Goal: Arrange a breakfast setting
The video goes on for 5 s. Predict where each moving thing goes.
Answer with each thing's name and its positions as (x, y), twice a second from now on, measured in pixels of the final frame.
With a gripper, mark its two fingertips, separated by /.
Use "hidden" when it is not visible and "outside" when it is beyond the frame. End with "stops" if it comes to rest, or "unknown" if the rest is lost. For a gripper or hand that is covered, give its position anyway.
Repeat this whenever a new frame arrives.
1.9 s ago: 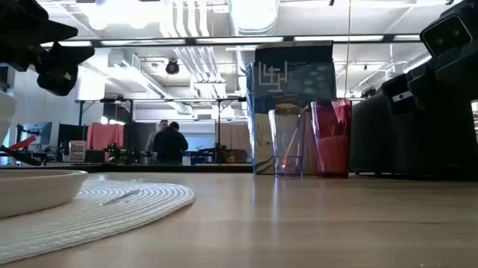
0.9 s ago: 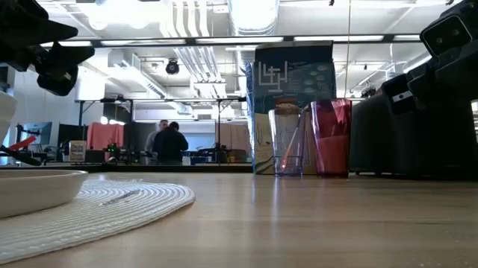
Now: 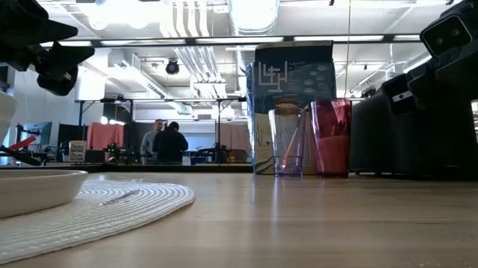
robot's left gripper: (91, 49)/(76, 32) (91, 49)/(76, 33) (91, 49)/(76, 33) (91, 49)/(76, 32) (94, 52)/(81, 36) (96, 53)/(83, 38) (96, 38)/(84, 18) (89, 10)/outside (88, 19)/outside (92, 23)/(81, 6) (91, 61)/(80, 48)

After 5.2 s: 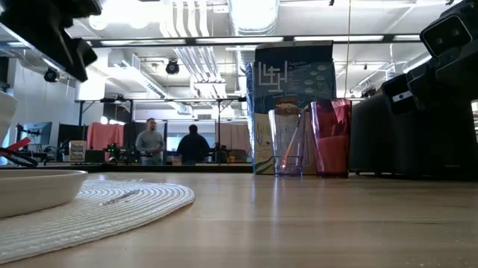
round white woven placemat: (67, 212) (67, 212) (67, 212) (80, 212) (92, 212) (105, 211) (110, 209) (116, 207) (119, 206) (131, 207) (149, 208)
shallow cream plate: (31, 191) (31, 191) (31, 191) (45, 191) (59, 191) (73, 191) (79, 190) (85, 188) (88, 188) (105, 188) (134, 188)
white ribbed bowl: (4, 119) (5, 119) (5, 119) (19, 125) (33, 131) (46, 137) (54, 138) (61, 139) (66, 140) (80, 140) (103, 140)
robot's left gripper: (82, 82)/(70, 72) (70, 123)/(63, 121) (70, 167)/(65, 167) (74, 185)/(74, 185) (111, 187)/(111, 187) (167, 185)/(167, 185) (199, 164)/(199, 164) (121, 154)/(121, 154) (6, 165)/(6, 165) outside (23, 198)/(23, 198)

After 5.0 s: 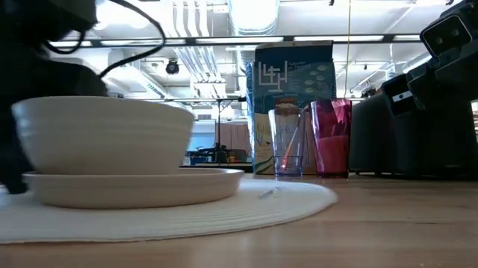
round white woven placemat: (149, 208) (222, 205) (282, 203) (290, 202) (299, 200) (305, 199) stops
shallow cream plate: (134, 188) (215, 186) (258, 185) (264, 184) (269, 183) (272, 182) (272, 182) (272, 182) (272, 182) (272, 182) (264, 182)
white ribbed bowl: (103, 140) (187, 142) (226, 144) (233, 145) (240, 145) (243, 146) (243, 146) (243, 146) (241, 146) (241, 144) (236, 141)
robot's left gripper: (23, 198)/(23, 198) (113, 193)/(113, 193) (156, 191)/(156, 191) (183, 185)/(183, 185) (190, 162)/(190, 162) (159, 105)/(159, 105) (172, 82)/(170, 81) (190, 100)/(174, 92) (195, 128)/(179, 126) (201, 136)/(190, 137) (204, 133)/(198, 134)

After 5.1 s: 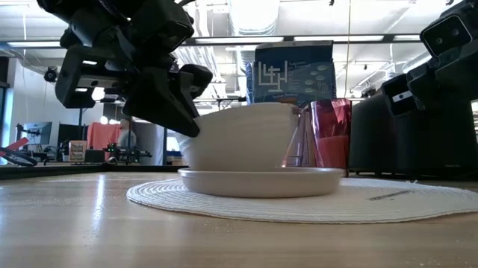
shallow cream plate: (261, 182) (258, 181) (255, 181) stops
white ribbed bowl: (235, 141) (244, 108) (254, 74) (272, 66) (295, 75) (317, 81) (334, 74) (339, 71) (341, 74) (356, 113) (369, 145)
robot's left gripper: (202, 133)/(201, 133) (238, 75)/(238, 75) (226, 51)/(226, 51) (232, 26)/(231, 26) (262, 57)/(262, 57) (292, 61)/(292, 61) (308, 48)/(308, 48) (311, 48)/(311, 48) (322, 47)/(316, 44) (294, 59)/(279, 50) (245, 62)/(222, 50)
robot's right gripper: (436, 80)/(413, 89) (436, 80)/(413, 89) (405, 41)/(387, 52) (361, 38)/(355, 50) (362, 53)/(358, 64) (388, 34)/(373, 40) (395, 53)/(375, 57) (399, 69)/(388, 71) (395, 68)/(395, 68) (403, 94)/(402, 94) (400, 140)/(400, 140)

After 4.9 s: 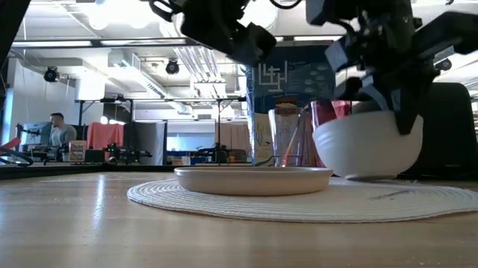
round white woven placemat: (305, 199) (298, 201) (290, 203) (286, 205) stops
shallow cream plate: (253, 181) (244, 181) (234, 182) (229, 182) stops
robot's left gripper: (251, 62)/(230, 51) (215, 64)/(189, 48) (211, 59)/(184, 43) (211, 59)/(184, 43) (213, 58)/(188, 43) (201, 76)/(179, 63) (204, 67)/(195, 60) (203, 62)/(201, 59) (208, 46)/(208, 45) (226, 57)/(226, 56) (224, 57)/(224, 56)
robot's right gripper: (405, 136)/(405, 136) (396, 131)/(396, 131) (400, 126)/(400, 126) (405, 119)/(393, 125) (358, 54)/(347, 62) (320, 76)/(318, 77) (332, 81)/(328, 82) (335, 82)/(333, 84) (326, 82)/(324, 82) (327, 89)/(329, 90) (330, 108)/(332, 108)

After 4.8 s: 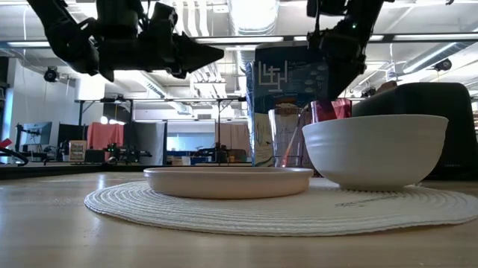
translucent pink tumbler: (332, 138) (332, 138) (337, 132) (318, 119) (302, 123) (293, 128) stops
robot's left gripper: (225, 56)/(225, 55) (224, 58)/(224, 57) (224, 58)/(224, 58) (224, 58)/(224, 57) (222, 52)/(222, 51) (217, 38)/(217, 37) (217, 39)/(217, 38) (217, 43)/(217, 41) (217, 44)/(217, 39) (213, 60)/(219, 56) (211, 81)/(218, 82)
robot's right gripper: (329, 100)/(332, 102) (331, 114)/(332, 115) (334, 110)/(334, 110) (315, 85)/(315, 85) (297, 90)/(297, 90) (296, 97)/(296, 97) (297, 95)/(296, 96) (293, 75)/(289, 78) (297, 60)/(294, 62) (319, 65)/(318, 67) (330, 82)/(331, 83)

